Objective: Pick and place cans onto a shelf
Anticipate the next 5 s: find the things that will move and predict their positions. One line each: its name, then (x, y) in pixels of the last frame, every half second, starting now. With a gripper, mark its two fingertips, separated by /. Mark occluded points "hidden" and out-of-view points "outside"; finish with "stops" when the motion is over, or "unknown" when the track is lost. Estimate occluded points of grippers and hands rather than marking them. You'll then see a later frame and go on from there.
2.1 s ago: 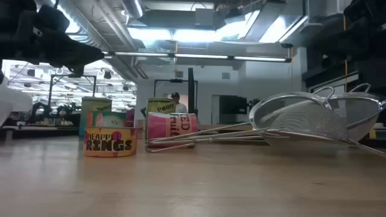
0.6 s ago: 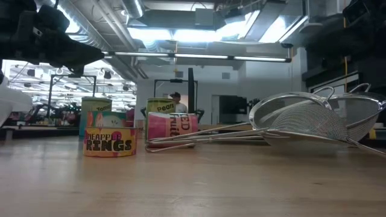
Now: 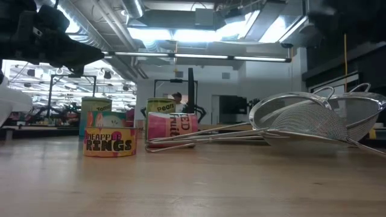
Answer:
robot's right gripper: outside/(307, 13) outside outside outside outside outside outside outside outside outside (324, 9)/(324, 9)

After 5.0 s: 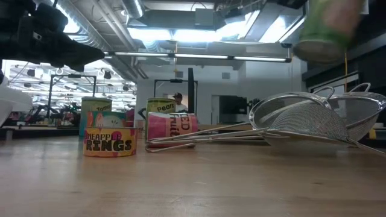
green oranges can: (330, 25) (288, 49) (296, 74) (300, 97) (300, 104) (300, 110) stops
robot's left gripper: (103, 54)/(101, 52) (103, 54)/(101, 52) (103, 54)/(101, 52) (103, 54)/(101, 52) (103, 54)/(101, 52) (103, 54)/(101, 52) (103, 54)/(101, 52) (103, 54)/(101, 52) (103, 54)/(101, 52) (103, 34)/(101, 32) (105, 22)/(102, 19)
robot's right gripper: (324, 9)/(324, 9) (293, 36)/(292, 36) (297, 61)/(297, 61) (299, 83)/(299, 83) (298, 90)/(298, 90) (299, 95)/(299, 95) (298, 97)/(298, 97) (298, 96)/(298, 97) (298, 94)/(297, 96) (285, 63)/(285, 67) (264, 26)/(262, 30)

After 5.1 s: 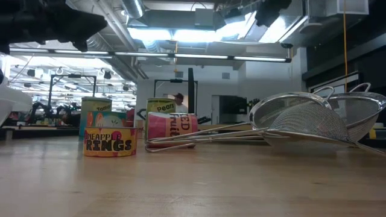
blue tomatoes can: (95, 119) (95, 119) (95, 119) (95, 119) (95, 119) (96, 119) (99, 119) (102, 115) (116, 93) (134, 62) (148, 49)
robot's left gripper: (107, 22)/(105, 18) (124, 27)/(123, 23) (114, 54)/(115, 51) (102, 85)/(102, 84) (101, 94)/(101, 94) (102, 96)/(101, 97) (98, 104)/(98, 105) (100, 101)/(100, 101) (121, 69)/(121, 69) (126, 31)/(126, 31) (136, 17)/(136, 17)
robot's right gripper: (261, 20)/(258, 25) outside/(243, 0) (245, 48)/(240, 53) (247, 61)/(242, 65) (246, 60)/(241, 64) (246, 60)/(241, 64) (246, 60)/(241, 64) (246, 60)/(241, 64) (234, 51)/(230, 55) (206, 12)/(203, 16) outside

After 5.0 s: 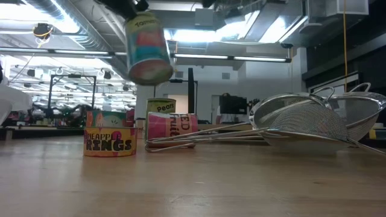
blue tomatoes can: (148, 49) (150, 52) (153, 54) (148, 55) (145, 55) (141, 57) (144, 58) (160, 60) (199, 33) (233, 12) (261, 33)
robot's left gripper: (136, 17)/(136, 17) (140, 22)/(140, 22) (141, 21)/(141, 21) (143, 19)/(143, 19) (144, 20)/(144, 20) (145, 21)/(145, 21) (146, 22)/(144, 20) stops
robot's right gripper: outside (168, 3)/(163, 9) (161, 14)/(156, 19) (164, 25)/(159, 29) (164, 25)/(160, 29) (163, 27)/(162, 28) (163, 29)/(163, 29) (177, 28)/(177, 28) (207, 1)/(207, 1) outside outside

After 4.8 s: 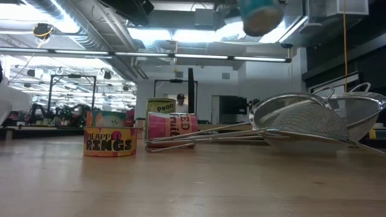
blue tomatoes can: (258, 5) (264, 75) (264, 99) (267, 108) (266, 112) stops
robot's left gripper: (147, 23)/(142, 19) (148, 22)/(143, 18) (149, 21)/(144, 17) (149, 21)/(144, 17) (149, 21)/(144, 17) (149, 21)/(144, 17) (149, 21)/(145, 17) (149, 21)/(145, 17) (156, 20)/(152, 16) (174, 37)/(172, 35) (170, 82)/(169, 82)
robot's right gripper: outside (269, 53)/(269, 53) (265, 81)/(265, 81) (269, 90)/(269, 90) (268, 95)/(267, 95) (268, 95)/(267, 95) (270, 96)/(267, 96) (266, 88)/(263, 88) (254, 58)/(252, 59) (255, 32)/(249, 36) (260, 20)/(252, 24)

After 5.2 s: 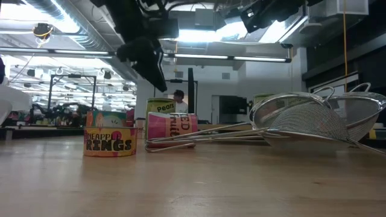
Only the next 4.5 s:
green pears can: (160, 119) (160, 119) (160, 120) (157, 118) (155, 105) (167, 75) (175, 60) (175, 60) (174, 62) (172, 64)
robot's left gripper: (166, 90)/(165, 91) (161, 98)/(160, 99) (158, 101)/(158, 102) (157, 101)/(157, 101) (155, 81)/(155, 81) (160, 40)/(160, 40) (165, 24)/(165, 24) (165, 25)/(165, 25) (164, 26)/(164, 26) (170, 30)/(170, 30)
robot's right gripper: (261, 19)/(252, 23) (261, 19)/(252, 23) (261, 19)/(252, 23) (261, 19)/(252, 23) (260, 18)/(251, 23) (236, 9)/(230, 14) (210, 2)/(203, 6) (190, 15)/(183, 19) (187, 29)/(181, 33) (188, 30)/(181, 34)

